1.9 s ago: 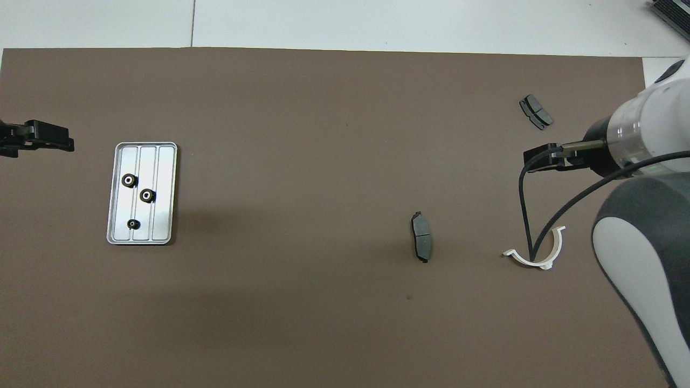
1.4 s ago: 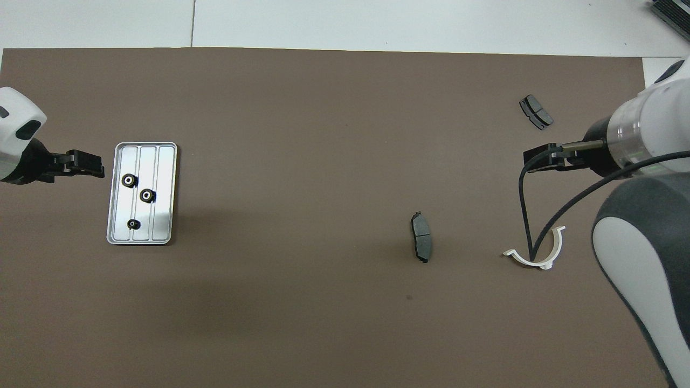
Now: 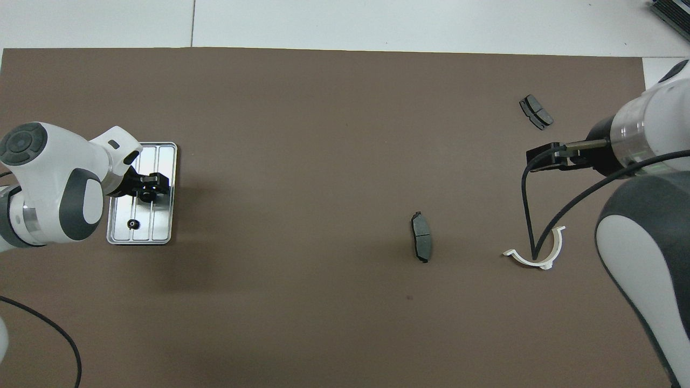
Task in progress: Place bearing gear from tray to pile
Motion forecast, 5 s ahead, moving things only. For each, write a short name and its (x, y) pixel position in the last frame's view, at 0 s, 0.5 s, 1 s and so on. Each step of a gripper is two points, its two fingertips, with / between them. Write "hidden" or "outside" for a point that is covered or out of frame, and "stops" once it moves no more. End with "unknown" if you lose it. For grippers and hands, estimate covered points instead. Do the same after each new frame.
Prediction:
black bearing gear: (148, 195) (148, 195) (148, 195) (160, 173) (290, 182) hidden (336, 219) (336, 219) (336, 219) (336, 219) hidden
robot's left gripper: (162, 189)/(133, 191) (161, 193)/(137, 196) (156, 195)/(142, 197) (164, 174)/(150, 177) (281, 190)/(267, 195) (341, 218)/(323, 222) (333, 195)/(299, 204) (232, 149)/(197, 160) (143, 162)/(109, 168) (139, 172)/(109, 177) (134, 177)/(106, 182)
robot's right gripper: (589, 163)/(532, 166) (589, 163)/(532, 166) (589, 163)/(532, 166) (589, 163)/(532, 166) (593, 163)/(536, 165) (596, 163)/(539, 165) (584, 163)/(528, 166) (504, 170)/(454, 176) (409, 184)/(365, 187) (366, 199)/(326, 202) (356, 203)/(319, 206)

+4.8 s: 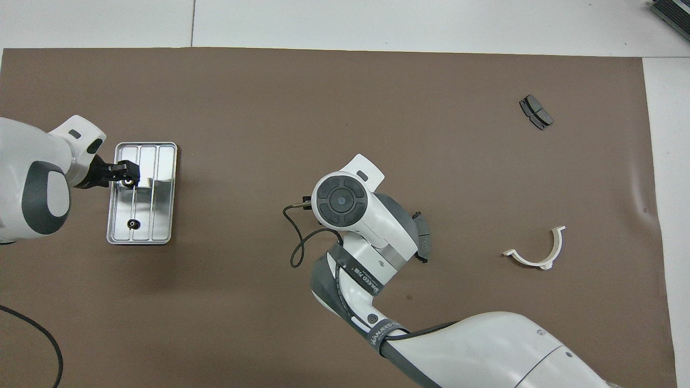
black bearing gear: (129, 180) (129, 180) (129, 180) (130, 180) (190, 165) (294, 181) (324, 209) (314, 212) stops
robot's left gripper: (134, 176)/(105, 181) (137, 179)/(110, 183) (139, 180)/(117, 184) (135, 181)/(122, 183) (178, 160)/(164, 163) (285, 187)/(271, 190) (319, 209)/(295, 214) (252, 165)/(224, 172) (158, 176)/(129, 178) (139, 201)/(111, 202) (140, 218)/(115, 219)
robot's right gripper: (356, 201)/(318, 203) (354, 213)/(319, 215) (347, 216)/(321, 217) (344, 212)/(330, 213) (399, 181)/(385, 180) (460, 164)/(446, 163) (514, 162)/(500, 161) (530, 164)/(514, 163) (520, 155)/(482, 155) (438, 174)/(399, 175) (380, 197)/(341, 197)

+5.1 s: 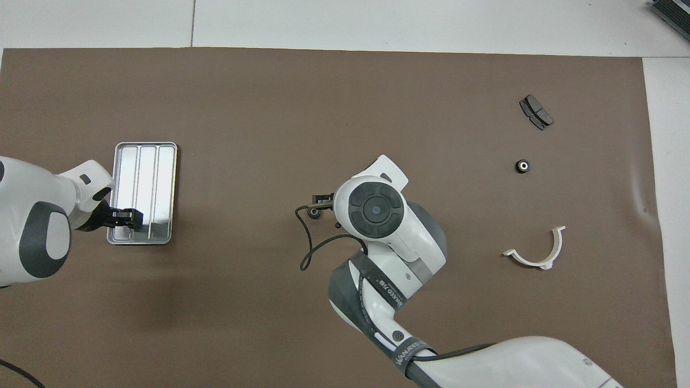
black bearing gear: (314, 212) hidden hidden hidden hidden hidden hidden hidden (478, 202) hidden (478, 202)
small black bearing gear: (134, 224) (134, 224) (134, 224) (134, 224) (137, 218) (158, 193) (279, 199) (320, 210) (308, 211) stops
robot's left gripper: (137, 222)/(112, 222) (137, 223)/(113, 223) (139, 226)/(119, 226) (135, 226)/(124, 226) (136, 216)/(126, 215) (177, 189)/(167, 190) (274, 203)/(264, 205) (310, 209)/(295, 210) (259, 157)/(221, 165) (145, 153)/(101, 158) (105, 167)/(50, 172)
robot's right gripper: (367, 201)/(328, 202) (331, 216)/(294, 218) (327, 212)/(299, 215) (324, 210)/(302, 212) (326, 203)/(312, 205) (395, 176)/(381, 175) (464, 181)/(450, 181) (484, 196)/(471, 197) (492, 191)/(454, 193) (420, 201)/(381, 203) (357, 209)/(317, 212)

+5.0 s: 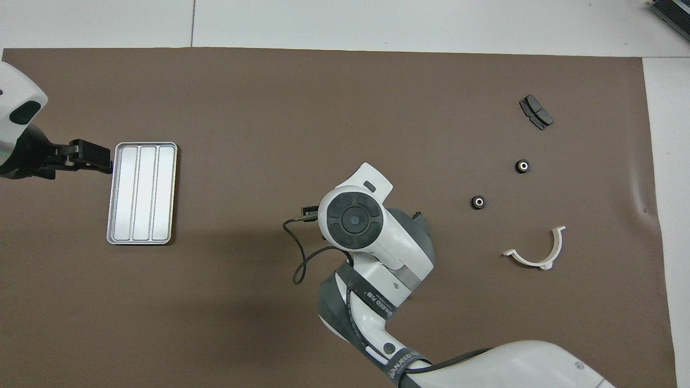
small black bearing gear: (308, 211) hidden hidden hidden hidden hidden hidden (464, 154) stops
robot's right gripper: (360, 209)/(321, 212) (325, 212)/(288, 217) (317, 208)/(297, 211) (317, 210)/(300, 212) (321, 200)/(312, 200) (403, 159)/(393, 159) (464, 150)/(455, 150) (486, 148)/(457, 146) (528, 149)/(482, 146) (576, 151)/(520, 149) (597, 160)/(539, 158)

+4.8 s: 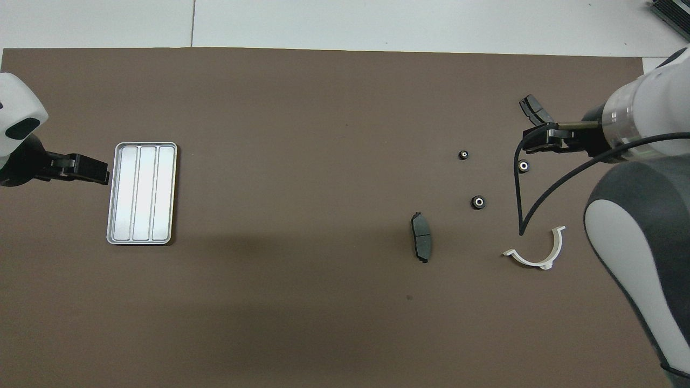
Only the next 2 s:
robot's right gripper: (592, 153)/(534, 150) (613, 173)/(553, 173) (628, 182)/(567, 180) (622, 184)/(563, 181) (613, 188)/(554, 186)

